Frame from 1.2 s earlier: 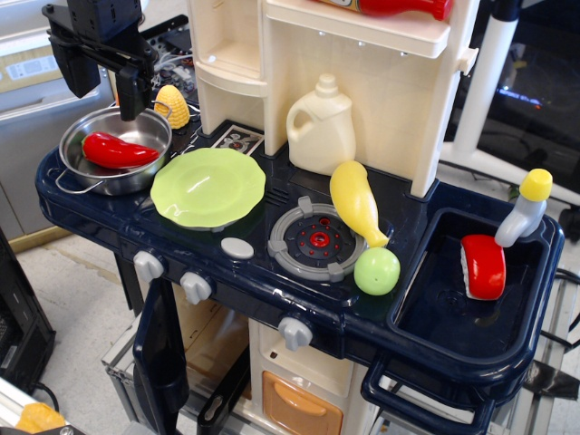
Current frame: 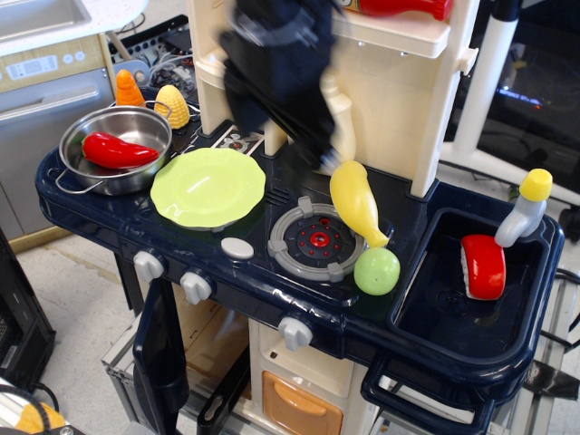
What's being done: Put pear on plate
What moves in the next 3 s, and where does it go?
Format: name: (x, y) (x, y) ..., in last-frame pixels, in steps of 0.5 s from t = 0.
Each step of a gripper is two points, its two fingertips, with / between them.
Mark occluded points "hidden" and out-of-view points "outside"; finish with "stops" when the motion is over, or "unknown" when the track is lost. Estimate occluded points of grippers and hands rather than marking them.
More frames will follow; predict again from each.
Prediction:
green toy pear: (377, 271) (377, 271) (377, 271) (373, 266) (325, 220) (268, 173) (224, 165)
black robot gripper: (248, 133)/(301, 170) (323, 203)/(389, 239) (360, 240)/(435, 266) (348, 265)/(406, 284) (298, 222)/(352, 242) (242, 172)/(294, 196) (201, 165)/(244, 189)

